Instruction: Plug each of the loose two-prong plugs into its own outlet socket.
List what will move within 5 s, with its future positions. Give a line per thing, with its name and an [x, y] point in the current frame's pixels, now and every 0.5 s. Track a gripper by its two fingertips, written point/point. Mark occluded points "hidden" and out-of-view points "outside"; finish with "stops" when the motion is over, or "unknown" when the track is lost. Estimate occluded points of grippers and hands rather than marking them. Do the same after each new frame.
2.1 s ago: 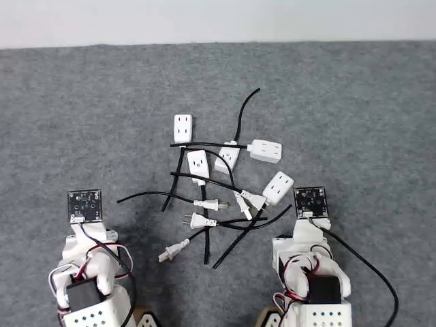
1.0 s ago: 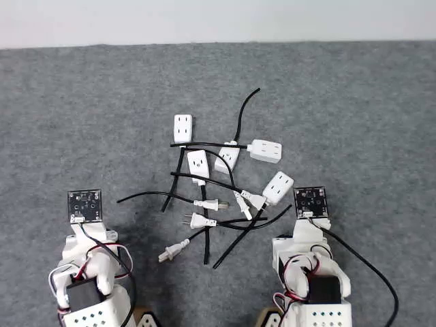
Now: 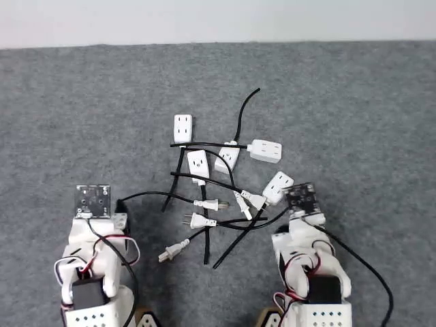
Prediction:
white outlet socket: [198, 167] [198, 167] [198, 167] [198, 167] [198, 166] [198, 166] [186, 170] [175, 175] [170, 180] [176, 187] [179, 190]
white two-prong plug: [210, 204] [210, 204] [210, 204] [210, 204] [210, 203] [211, 202] [209, 203] [207, 205] [207, 208] [209, 214] [211, 218]
left gripper: [99, 213]/[121, 202] [125, 181]/[147, 172] [150, 149]/[172, 143] [169, 135]/[192, 131] [177, 149]/[200, 144] [186, 162]/[209, 158] [173, 167]/[192, 162] [159, 173]/[176, 165] [151, 179]/[168, 170] [150, 186]/[176, 176] [155, 195]/[186, 186]
right gripper: [286, 228]/[300, 225] [292, 220]/[306, 219] [297, 212]/[311, 212] [300, 208]/[315, 208] stops

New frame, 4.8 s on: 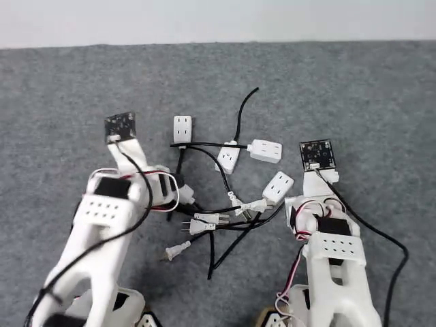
white outlet socket: [183, 131] [183, 131] [183, 131] [183, 131] [183, 131] [183, 131] [180, 131] [176, 130] [169, 130] [160, 131] [153, 131]
left gripper: [150, 190]/[180, 179] [163, 202]/[195, 196] [169, 198]/[197, 190] [169, 189]/[190, 180] [173, 185]/[194, 176] [178, 180]/[199, 172] [172, 177]/[193, 169] [164, 175]/[185, 166] [164, 177]/[185, 169] [170, 182]/[191, 177] [175, 185]/[196, 183]

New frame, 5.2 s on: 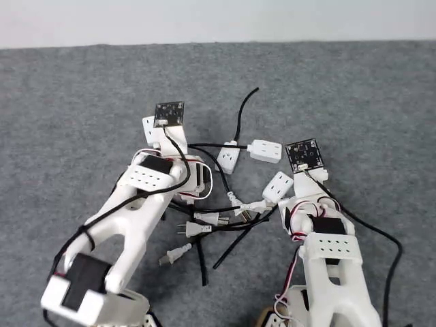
white outlet socket: [185, 187] [185, 185] [175, 189] [175, 188] [186, 182] [197, 176] hidden hidden hidden hidden hidden
white two-prong plug: [255, 206] [255, 206] [254, 206] [251, 206] [248, 206] [245, 205] stops
white two-prong plug: [211, 219] [211, 218] [208, 219] [210, 221] [215, 223] [221, 224] [219, 225] [217, 226] [215, 227] [211, 230] [211, 230]
white two-prong plug: [196, 229] [196, 228] [194, 229] [192, 234] [191, 242] [189, 251] stops
white two-prong plug: [176, 254] [176, 253] [176, 253] [179, 259] [185, 268] [190, 277] stops
left gripper: [175, 184]/[197, 182] [175, 183]/[197, 181] [164, 187]/[185, 182] [164, 186]/[184, 180] [175, 180]/[196, 176] [187, 173]/[207, 171] [186, 176]/[206, 174] [186, 179]/[205, 176] [182, 183]/[201, 180] [171, 190]/[191, 186] [166, 198]/[192, 193]

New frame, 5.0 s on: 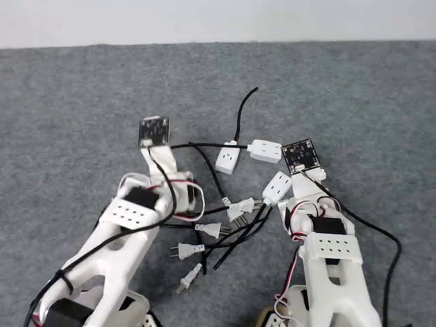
white two-prong plug: [211, 230] [211, 230] [206, 232] [202, 234] [202, 234] [202, 234] [203, 235] stops
white two-prong plug: [190, 278] [190, 278] [187, 278] [183, 279] [183, 279] [183, 279] [184, 281] [189, 291] stops
left gripper: [166, 198]/[192, 193] [170, 190]/[196, 179] [153, 193]/[177, 185] [143, 203]/[169, 193] [145, 195]/[176, 180] [138, 194]/[170, 177] [150, 188]/[174, 178] [171, 187]/[192, 184] [161, 188]/[182, 185] [149, 187]/[171, 184] [150, 185]/[172, 181]

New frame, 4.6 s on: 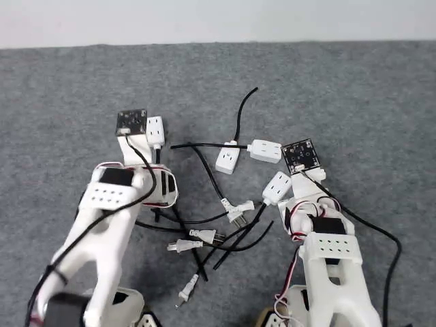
white two-prong plug: [244, 207] [244, 207] [244, 207] [244, 207] [244, 207] [244, 207] [244, 207] [244, 207] [243, 207] hidden [340, 203]
white two-prong plug: [233, 212] [233, 212] [233, 212] [233, 212] [233, 212] [233, 212] [233, 212] [233, 212] [233, 213] [249, 212] [249, 212]
left gripper: [146, 187]/[168, 183] [151, 185]/[173, 181] [156, 183]/[177, 178] [160, 185]/[184, 180] [163, 189]/[192, 184] [160, 193]/[193, 188] [111, 198]/[141, 189] [83, 197]/[112, 188] stops
right gripper: [293, 211]/[307, 207] [293, 211]/[307, 207] [293, 211]/[307, 207] [293, 211]/[307, 207] [293, 211]/[307, 207] [292, 210]/[307, 206] [286, 204]/[301, 195] [238, 219]/[238, 200] [245, 210]/[244, 200] [275, 198]/[282, 191] [335, 205]/[345, 201]

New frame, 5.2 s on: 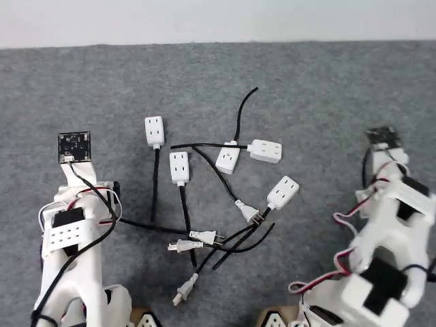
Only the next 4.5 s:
white two-prong plug: [370, 208] [372, 219] [368, 216] [365, 215] [360, 208] [319, 189] [237, 187] [191, 200] [180, 184] [181, 166]
left gripper: [87, 196]/[116, 187] [87, 196]/[116, 187] [87, 196]/[116, 187] [87, 196]/[116, 187] [89, 196]/[117, 190] [102, 196]/[125, 202] [119, 195]/[134, 213] [122, 197]/[134, 216] [121, 201]/[137, 220] [101, 192]/[123, 195]
right gripper: [364, 210]/[375, 207] [367, 220]/[377, 217] [362, 217]/[373, 215] [359, 215]/[370, 214] [355, 208]/[365, 207] [314, 190]/[324, 187] [232, 190]/[242, 184] [187, 204]/[196, 197] [185, 196]/[193, 189] [182, 175]/[192, 169]

